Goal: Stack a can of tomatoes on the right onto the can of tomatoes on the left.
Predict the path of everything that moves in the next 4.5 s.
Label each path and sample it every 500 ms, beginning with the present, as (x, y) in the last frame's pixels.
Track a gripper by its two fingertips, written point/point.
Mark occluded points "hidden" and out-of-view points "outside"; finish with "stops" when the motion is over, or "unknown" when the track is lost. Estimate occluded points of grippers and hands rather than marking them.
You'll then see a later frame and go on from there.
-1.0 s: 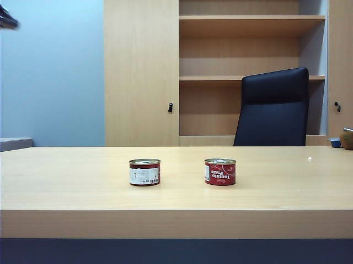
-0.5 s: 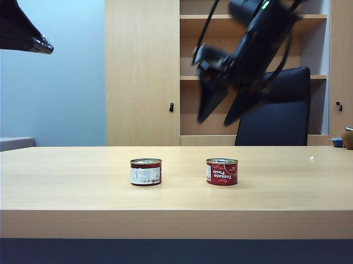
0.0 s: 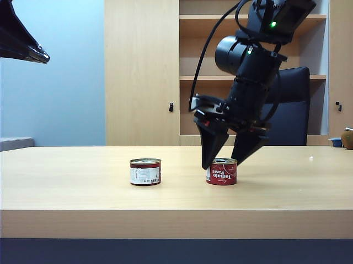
red tomato paste can: (221, 172) (202, 145) (148, 149) (144, 151) stops
robot's left gripper: (49, 61)/(49, 61) (49, 61)/(49, 61) (49, 61)/(49, 61) (49, 61)/(49, 61) (12, 33)/(12, 33) outside outside outside outside outside
robot's right gripper: (204, 169)/(230, 169) (192, 150)/(210, 151) (130, 151)/(151, 149) (117, 118)/(151, 118) outside outside outside outside outside outside

